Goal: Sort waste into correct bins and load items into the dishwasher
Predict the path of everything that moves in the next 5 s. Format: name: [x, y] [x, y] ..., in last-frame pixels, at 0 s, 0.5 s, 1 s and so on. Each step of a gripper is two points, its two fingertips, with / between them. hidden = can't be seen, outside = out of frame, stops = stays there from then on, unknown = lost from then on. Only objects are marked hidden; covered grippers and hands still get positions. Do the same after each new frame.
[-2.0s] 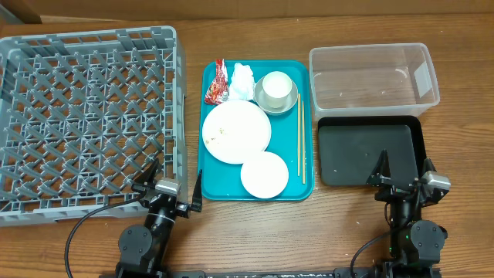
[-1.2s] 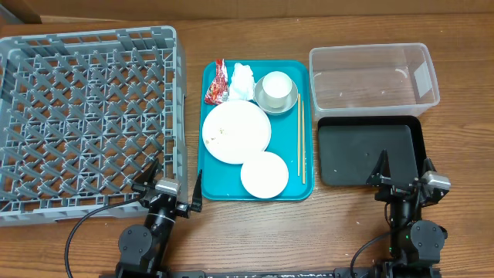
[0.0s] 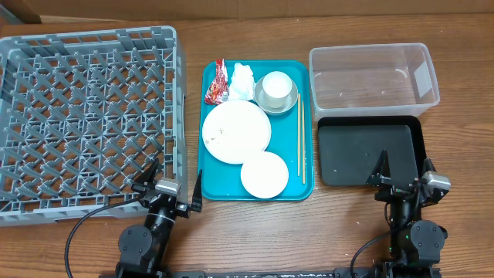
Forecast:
robot's left gripper: [159, 160]/[199, 170] [180, 155]/[219, 180] [183, 156]/[223, 188] [190, 116]/[228, 147] [180, 123]/[220, 135] [198, 139]/[239, 147] [215, 130]/[255, 141] [238, 147]/[277, 164] [243, 140]/[282, 155] stops

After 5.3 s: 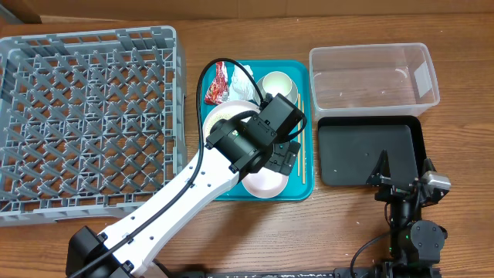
robot's left gripper: [247, 138]/[286, 153] [255, 147]/[294, 161] [267, 154]/[305, 172] [269, 156]/[307, 174] [273, 159]/[310, 178] [275, 157]/[312, 176] [275, 157]/[312, 176] [275, 157]/[312, 176] [278, 155]/[315, 174] [281, 151]/[316, 173] [234, 107]/[274, 113]

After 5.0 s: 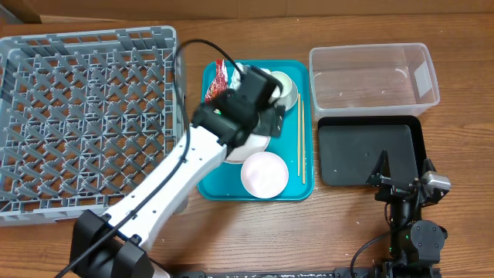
robot's left gripper: [234, 107]/[274, 113] [220, 83]/[260, 86] [206, 74]/[244, 76] [207, 78]/[240, 79] [208, 71]/[236, 71] [203, 74]/[238, 74] [206, 77]/[241, 77] [204, 85]/[240, 85] [209, 78]/[246, 78] [210, 85]/[247, 85] [205, 78]/[242, 78]

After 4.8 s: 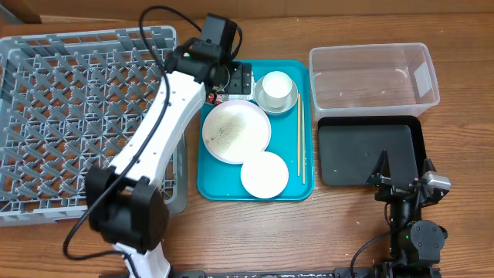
robot's left gripper: [209, 81]/[244, 80] [203, 79]/[241, 79] [202, 81]/[241, 80] [202, 81]/[241, 80] [202, 81]/[241, 80] [201, 81]/[241, 81] [201, 81]/[241, 81] [227, 86]/[258, 88] [242, 113]/[261, 115] [247, 135]/[268, 138] [237, 82]/[260, 81]

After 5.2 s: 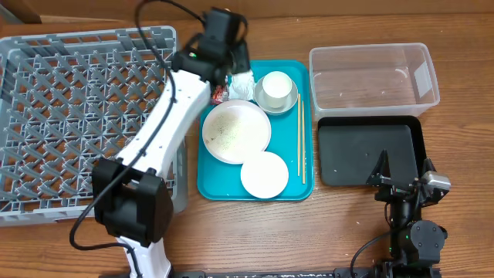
small pinkish-white bowl: [265, 175] [265, 175] [265, 175] [265, 175] [265, 175] [265, 175] [264, 175] [263, 175] [263, 170] [257, 134] [177, 64]
robot's left gripper: [218, 56]/[240, 52] [223, 59]/[245, 54] [211, 61]/[238, 55] [226, 109]/[250, 107] [258, 155]/[275, 158] [273, 167]/[290, 170] [276, 174]/[290, 175] [281, 183]/[283, 183] [286, 177]/[286, 177] [292, 131]/[292, 131] [192, 35]/[192, 35]

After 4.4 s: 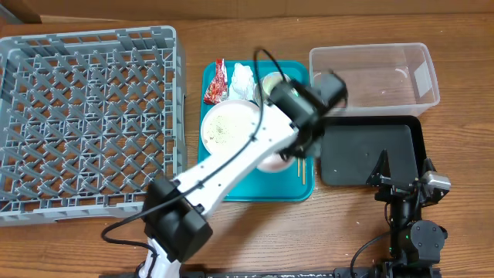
small pinkish-white bowl: [273, 148] [193, 78] [137, 39] [120, 48] [113, 53] [115, 52] [114, 53] [110, 66] [110, 74] stops
robot's left gripper: [297, 152]/[297, 152] [214, 46]/[214, 46] [131, 26]/[131, 26] [115, 44]/[115, 44] [107, 47]/[107, 47] [111, 44]/[111, 44] [112, 49]/[112, 48] [100, 68]/[100, 58] [64, 67]/[69, 56] [108, 41]/[108, 41] [99, 67]/[99, 67]

